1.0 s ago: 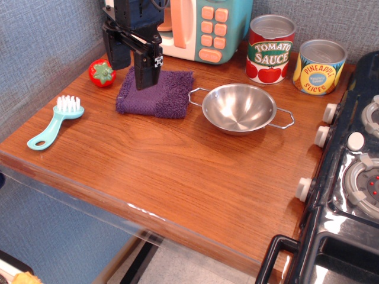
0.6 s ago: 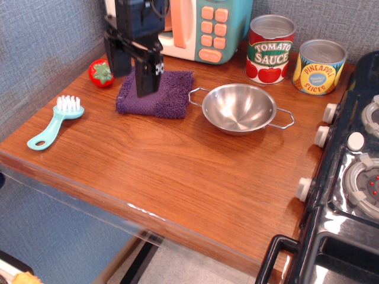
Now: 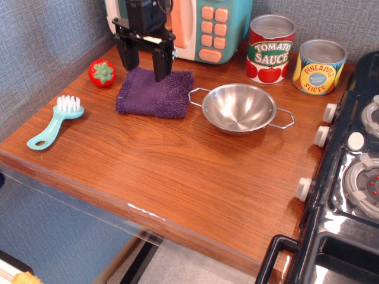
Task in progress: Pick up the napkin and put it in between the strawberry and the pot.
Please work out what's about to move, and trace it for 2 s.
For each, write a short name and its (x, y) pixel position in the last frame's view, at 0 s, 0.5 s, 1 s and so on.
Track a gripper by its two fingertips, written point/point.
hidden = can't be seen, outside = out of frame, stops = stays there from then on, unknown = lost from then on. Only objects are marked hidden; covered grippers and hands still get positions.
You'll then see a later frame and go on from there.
purple folded napkin: (155, 93) (154, 95) (147, 108) (134, 133) (134, 133)
black robot gripper: (131, 68)/(161, 79) (132, 86)/(163, 98) (131, 101)/(160, 115) (91, 125)/(118, 144) (83, 110)/(112, 131)

